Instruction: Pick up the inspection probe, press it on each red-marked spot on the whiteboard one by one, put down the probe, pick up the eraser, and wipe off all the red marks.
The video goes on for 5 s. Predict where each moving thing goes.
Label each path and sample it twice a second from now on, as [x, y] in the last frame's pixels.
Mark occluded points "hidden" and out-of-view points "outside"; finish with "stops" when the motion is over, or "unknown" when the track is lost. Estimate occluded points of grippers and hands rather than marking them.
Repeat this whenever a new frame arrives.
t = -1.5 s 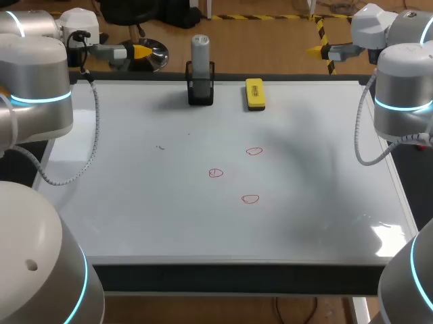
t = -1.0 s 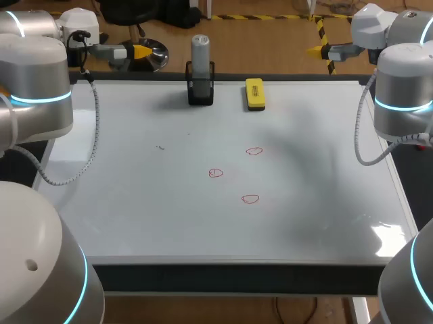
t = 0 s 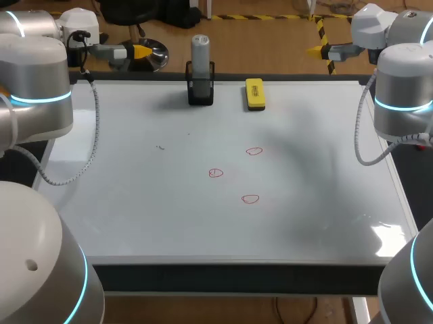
robot's left gripper: [127, 43] [127, 43] [135, 42] [148, 43] [167, 47] [176, 52] [185, 54] [191, 54] [198, 55] [203, 55] [208, 60]

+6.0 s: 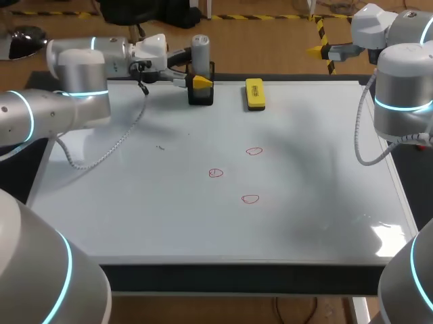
gray cylindrical inspection probe: [201, 67] [201, 67] [200, 66] [198, 65] [197, 64] [198, 61] [199, 58] [199, 49] [195, 30] [190, 18] [180, 34]
robot's left gripper: [210, 64] [208, 60] [210, 58] [210, 59] [208, 59] [209, 59] [211, 55] [209, 41] [206, 22] [200, 4] [187, 22]

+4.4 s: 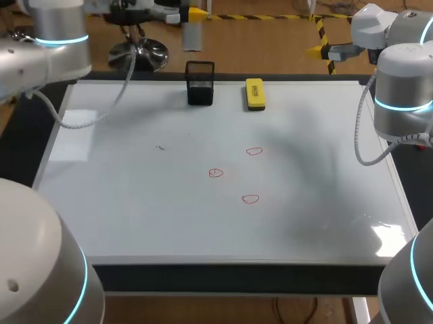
gray cylindrical inspection probe: [191, 15] [182, 31] [172, 47] [165, 62] [157, 76] [150, 90] stops
robot's left gripper: [202, 3] [190, 17] [183, 38] [171, 59] [164, 74] [160, 81] stops
robot's right gripper: [328, 37] [328, 37] [328, 37] [328, 37] [328, 37] [328, 37] [328, 37] [325, 37] [311, 36] [293, 49] [283, 61]

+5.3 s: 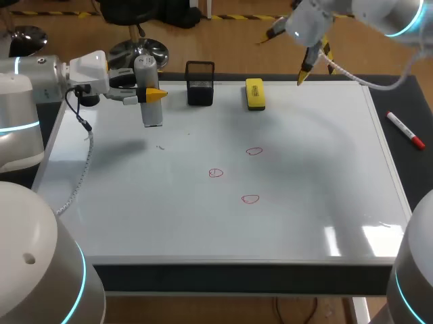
yellow whiteboard eraser: [255, 95] [255, 95] [255, 95] [255, 95] [255, 95] [255, 95] [255, 95] [255, 95] [256, 95] [257, 95] [263, 87]
robot's right gripper: [279, 65] [272, 71] [266, 73] [262, 79] [257, 82] [259, 87] [259, 90] [256, 95] [257, 93] [258, 94] [262, 86]

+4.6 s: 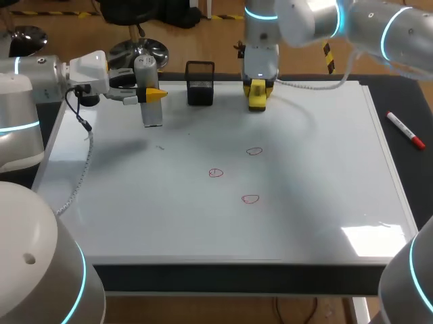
gray cylindrical inspection probe: [149, 90] [149, 90] [149, 90] [149, 90] [149, 90] [149, 90] [149, 90] [149, 90] [167, 100] [184, 110] [199, 123]
yellow whiteboard eraser: [258, 95] [264, 85] [285, 78] [307, 72] [323, 71] [333, 74] stops
robot's left gripper: [159, 81] [159, 81] [159, 81] [159, 81] [159, 81] [159, 81] [159, 81] [159, 81] [178, 86] [197, 100] [213, 116]
robot's right gripper: [258, 93] [265, 84] [286, 69] [310, 67] [329, 71] [336, 73] stops

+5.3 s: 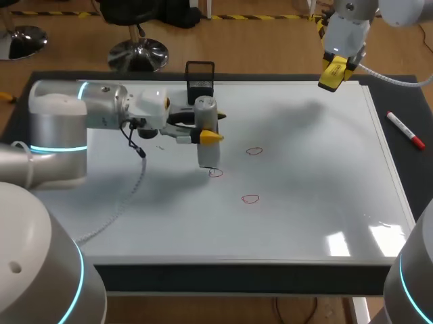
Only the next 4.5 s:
gray cylindrical inspection probe: [207, 132] [211, 141] [212, 143] [212, 140] [205, 128] [183, 109] [171, 100] [159, 91] [146, 82] [146, 82]
robot's left gripper: [219, 124] [222, 134] [223, 136] [224, 135] [215, 121] [194, 101] [176, 85] [160, 75] [155, 74] [155, 74]

